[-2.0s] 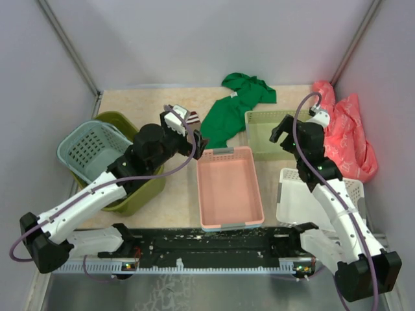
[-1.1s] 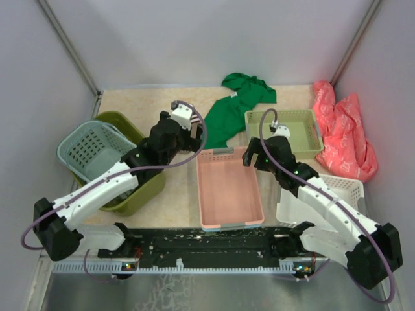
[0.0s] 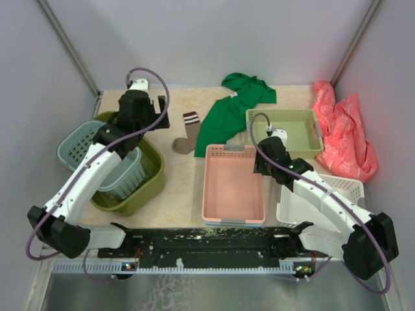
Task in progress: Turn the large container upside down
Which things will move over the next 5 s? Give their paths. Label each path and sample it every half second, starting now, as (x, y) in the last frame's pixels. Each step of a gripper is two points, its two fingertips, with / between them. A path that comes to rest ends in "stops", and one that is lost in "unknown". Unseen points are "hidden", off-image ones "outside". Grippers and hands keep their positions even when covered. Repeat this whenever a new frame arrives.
pale teal perforated basket: (102, 159) (102, 159) (102, 159) (100, 159) (99, 159) (95, 162) (92, 160) (72, 104) (130, 76) (152, 80) (156, 94)
large olive green tub: (119, 164) (119, 164) (119, 164) (117, 164) (112, 166) (108, 170) (107, 170) (105, 169) stops
robot's left gripper: (142, 118)/(166, 116) (120, 132)/(143, 124) (119, 147)/(138, 139) (128, 150)/(134, 147) (110, 157)/(131, 149) (102, 149)/(123, 142) (119, 154)/(120, 153) (101, 108)/(101, 108) (152, 70)/(152, 70) (172, 83)/(172, 83) (181, 106)/(181, 106)
robot's right gripper: (257, 165)/(268, 166) (251, 155)/(264, 156) (206, 142)/(222, 140) (179, 146)/(194, 144) (155, 156)/(167, 154) (161, 177)/(173, 172) (175, 158)/(188, 155) (180, 155)/(193, 153) (215, 140)/(230, 140) (243, 142)/(259, 144) (241, 146)/(257, 148)

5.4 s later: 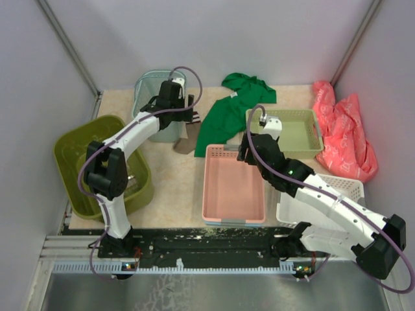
pale teal perforated basket: (160, 106) (158, 106) (158, 106) (158, 106) (165, 104) (182, 98) (182, 102) (179, 106) (179, 106) stops
large olive green tub: (103, 168) (103, 168) (100, 170) (95, 174) stops
brown sock with striped cuff: (189, 135) (189, 135) (189, 135) (189, 135) (189, 135) (189, 135) (193, 138) (196, 141) stops
robot's left gripper: (172, 113)/(190, 115) (156, 112)/(179, 112) (143, 161)/(165, 156) (160, 112)/(182, 110) (177, 112)/(183, 112) (183, 102)/(183, 102) (167, 105)/(175, 97) (144, 98)/(164, 95) (147, 75)/(166, 72) (136, 85)/(153, 80) (135, 101)/(153, 95)
robot's right gripper: (240, 147)/(257, 148) (238, 150)/(255, 151) (233, 151)/(249, 152) (233, 151)/(249, 152) (239, 151)/(255, 152) (240, 150)/(256, 152) (243, 150)/(259, 151) (242, 150)/(258, 152) (240, 152)/(256, 153) stops

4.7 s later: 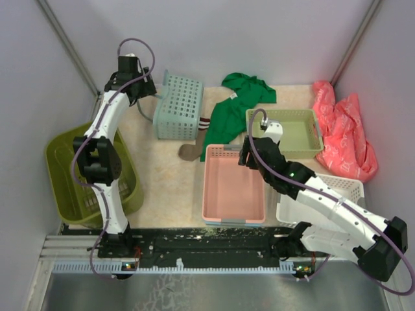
pale teal perforated basket: (178, 107) (178, 110) (178, 110) (177, 110) (178, 110) (180, 111) (182, 111) (180, 111) (175, 109) (164, 106) (156, 105)
robot's left gripper: (136, 96)/(153, 91) (137, 110)/(155, 105) (140, 86)/(160, 83) (150, 100)/(167, 96) (154, 105)/(171, 101) (160, 100)/(178, 100) (156, 95)/(172, 96) (159, 94)/(167, 95) (155, 92)/(161, 92) (131, 99)/(136, 96) (117, 100)/(130, 93)

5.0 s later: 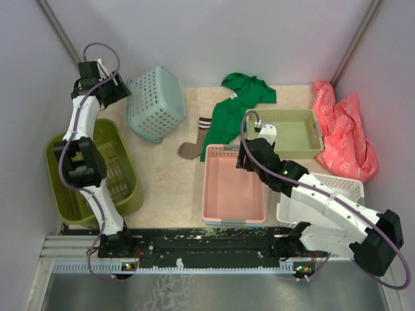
pale teal perforated basket: (156, 105) (170, 105) (185, 106) (184, 106) (180, 107) (163, 105) (151, 103) (155, 105) stops
robot's left gripper: (118, 100)/(130, 93) (114, 104)/(127, 98) (156, 84)/(174, 83) (158, 92)/(171, 92) (163, 99)/(166, 99) (129, 106)/(131, 105) (118, 114)/(128, 109) (113, 96)/(129, 91) (155, 90)/(173, 95) (167, 98)/(177, 101) (171, 95)/(171, 95)

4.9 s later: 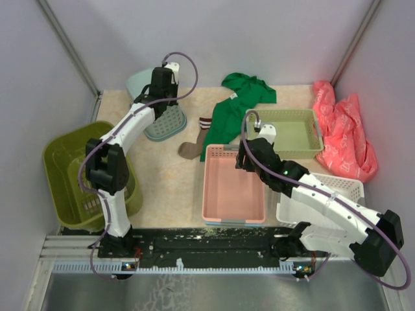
pale teal perforated basket: (156, 105) (153, 100) (144, 99) (144, 98) (144, 98) (137, 97) stops
robot's left gripper: (171, 97)/(171, 97) (171, 85)/(171, 85) (153, 89)/(164, 87) (161, 79)/(179, 81) (175, 106)/(191, 108) (170, 82)/(187, 82) (174, 81)/(192, 82) (169, 97)/(188, 99) (175, 108)/(193, 109) (177, 108)/(194, 109) (172, 109)/(190, 110)
robot's right gripper: (238, 157)/(253, 158) (240, 156)/(255, 157) (234, 160)/(249, 161) (224, 151)/(238, 151) (250, 150)/(265, 152) (259, 153)/(275, 156) (257, 152)/(273, 155) (250, 150)/(266, 152) (255, 144)/(273, 148) (263, 140)/(283, 145) (266, 140)/(286, 145)

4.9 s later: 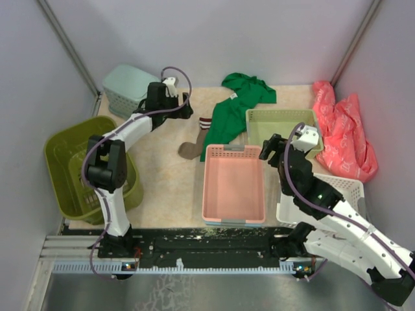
pale teal perforated basket: (137, 97) (137, 97) (137, 97) (138, 96) (141, 94) (145, 93) (150, 89) stops
large olive green tub: (93, 170) (93, 170) (93, 170) (93, 170) (93, 170) (93, 170) (93, 170) (93, 170) (93, 170) (93, 170) (108, 157)
robot's left gripper: (174, 110)/(191, 111) (152, 101)/(172, 100) (133, 115)/(150, 107) (144, 112)/(160, 104) (146, 99)/(162, 92) (142, 99)/(158, 92) (156, 86)/(172, 81) (138, 105)/(159, 102) (114, 152)/(136, 144) (126, 154)/(131, 152) (150, 142)/(150, 142)
robot's right gripper: (266, 140)/(286, 145) (264, 139)/(284, 143) (261, 138)/(281, 142) (260, 139)/(281, 142) (261, 140)/(281, 143) (261, 141)/(281, 144) (261, 141)/(282, 145) (257, 143)/(278, 147) (245, 147)/(266, 148) (244, 146)/(265, 147) (249, 145)/(270, 146)

